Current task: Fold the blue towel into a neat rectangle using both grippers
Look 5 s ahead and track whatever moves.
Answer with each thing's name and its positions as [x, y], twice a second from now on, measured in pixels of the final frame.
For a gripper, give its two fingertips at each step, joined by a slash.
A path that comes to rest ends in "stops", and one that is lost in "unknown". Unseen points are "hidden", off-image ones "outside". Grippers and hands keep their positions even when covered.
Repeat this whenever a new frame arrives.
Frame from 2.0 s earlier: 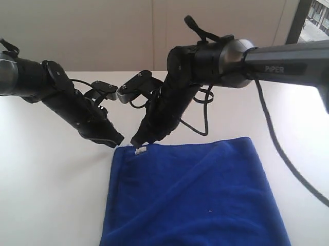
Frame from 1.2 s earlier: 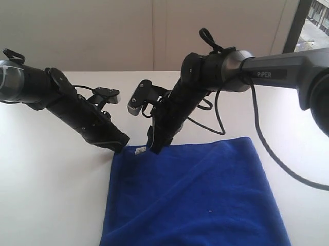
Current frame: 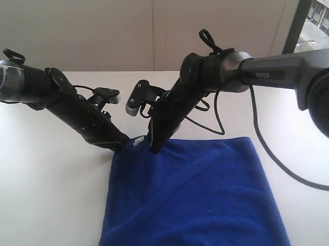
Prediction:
robot's left gripper: [121, 148]/[122, 149] [121, 148]/[122, 149] [120, 146]/[121, 147] [112, 136]/[113, 136] [111, 138]/[112, 138] [111, 143]/[113, 143] [118, 151]/[119, 151] [119, 154]/[120, 154] stops
robot's right gripper: [148, 139]/[148, 139] [147, 140]/[148, 139] [139, 139]/[139, 139] [138, 140]/[138, 139] [139, 148]/[142, 138] [151, 134]/[157, 117] [136, 196]/[140, 180] outside/[121, 221] outside outside outside

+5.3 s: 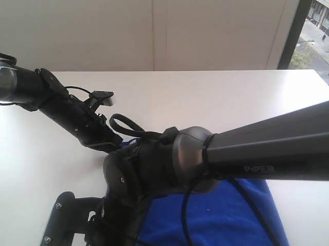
blue towel: [191, 204] [191, 205] [191, 206] [190, 207] [188, 209] [187, 210] [187, 210] [187, 210] [187, 210] [178, 207] [165, 204]
robot's left gripper: [119, 154]/[120, 154] [119, 154]/[120, 154] [119, 154]/[120, 154] [119, 154]/[120, 154] [119, 154]/[120, 154] [119, 154]/[120, 154] [113, 131]/[114, 132] [135, 162]/[136, 163] [153, 185]/[155, 186] [140, 191]/[142, 192] [120, 183]/[121, 184]
robot's right gripper: outside outside outside outside outside outside outside/[116, 219] [201, 143]/[204, 137] [222, 148]/[222, 148] [232, 153]/[232, 153] [235, 158]/[235, 158]

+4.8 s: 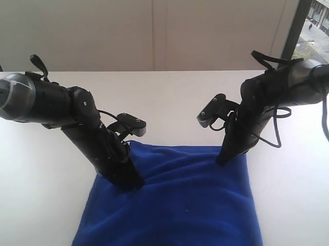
blue towel: [171, 206] [155, 201] [147, 199] [145, 198] [152, 199] [154, 206] [148, 213] [148, 213] [149, 212] [155, 207] [156, 203]
robot's left gripper: [130, 188]/[131, 189] [113, 175]/[114, 177] [109, 147]/[110, 148] [133, 207]/[134, 209] [121, 210]/[122, 212] [104, 174]/[105, 175] [96, 182]/[97, 183] [91, 201]/[93, 202] [97, 214]/[99, 215] [96, 215]/[98, 216] [100, 176]/[102, 177]
robot's right gripper: [233, 155]/[233, 155] [238, 169]/[238, 169] [230, 148]/[230, 148] [198, 178]/[198, 178] [229, 193]/[229, 193] [223, 240]/[224, 240] [183, 167]/[183, 166] [160, 136]/[160, 136] [156, 141]/[156, 141] [171, 132]/[171, 132] [168, 116]/[168, 116]

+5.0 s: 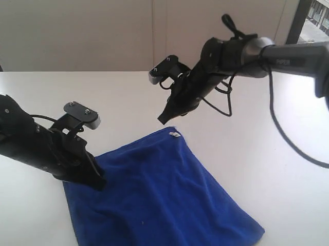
blue towel: [156, 203] [157, 200] [160, 196] [164, 193] [164, 193] [164, 192] [164, 190] [164, 189] [165, 188] stops
robot's left gripper: [100, 176]/[102, 177] [91, 179]/[93, 180] [109, 158]/[110, 159] [123, 130]/[124, 131] [115, 196]/[116, 197] [108, 202]/[110, 203] [111, 196]/[112, 197] [106, 144]/[107, 145] [119, 143]/[120, 143] [127, 139]/[128, 140] [129, 165]/[130, 166]
robot's right gripper: [168, 116]/[168, 116] [178, 141]/[178, 141] [183, 135]/[183, 135] [196, 116]/[196, 116] [187, 124]/[187, 124] [189, 122]/[189, 122] [187, 116]/[187, 116] [190, 109]/[190, 109] [203, 125]/[203, 125] [207, 134]/[207, 134] [205, 158]/[205, 158]

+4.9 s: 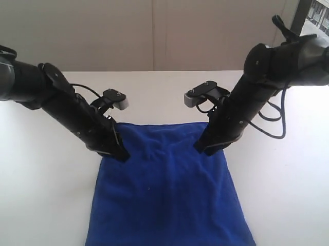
blue towel: [168, 188] [167, 188] [161, 188] [160, 188] stops
robot's left gripper: [127, 158]/[128, 159] [122, 175]/[123, 176] [108, 173]/[110, 173] [124, 191]/[125, 192] [109, 203]/[110, 204] [103, 196]/[104, 197] [94, 215]/[95, 216] [92, 218]/[93, 219] [101, 166]/[103, 167] [121, 140]/[123, 141] [125, 148]/[126, 149]
robot's right gripper: [204, 152]/[204, 152] [203, 170]/[203, 170] [202, 169]/[202, 169] [195, 180]/[195, 180] [199, 188]/[199, 188] [196, 176]/[196, 176] [213, 199]/[213, 199] [220, 205]/[221, 205] [205, 156]/[205, 156] [193, 122]/[193, 122] [189, 131]/[189, 131]

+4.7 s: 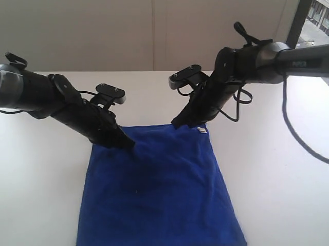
blue towel: [158, 189] [158, 188] [158, 187] [158, 187] [158, 186] [158, 186] [164, 182] [169, 177] stops
robot's left gripper: [124, 144]/[125, 145] [123, 149]/[125, 149] [122, 143]/[123, 143] [112, 138]/[114, 138] [109, 139]/[110, 139] [107, 118]/[108, 118] [87, 156]/[88, 157] [87, 157]/[88, 158] [106, 180]/[106, 182] [97, 222]/[97, 226] [106, 217]/outside
robot's right gripper: [188, 125]/[188, 125] [192, 131]/[192, 130] [190, 117]/[190, 117] [187, 120]/[187, 120] [191, 121]/[191, 121] [183, 131]/[183, 131] [190, 144]/[190, 144] [198, 138]/[198, 138] [224, 134]/[225, 134] [236, 194]/[236, 191] [238, 227]/[233, 200]

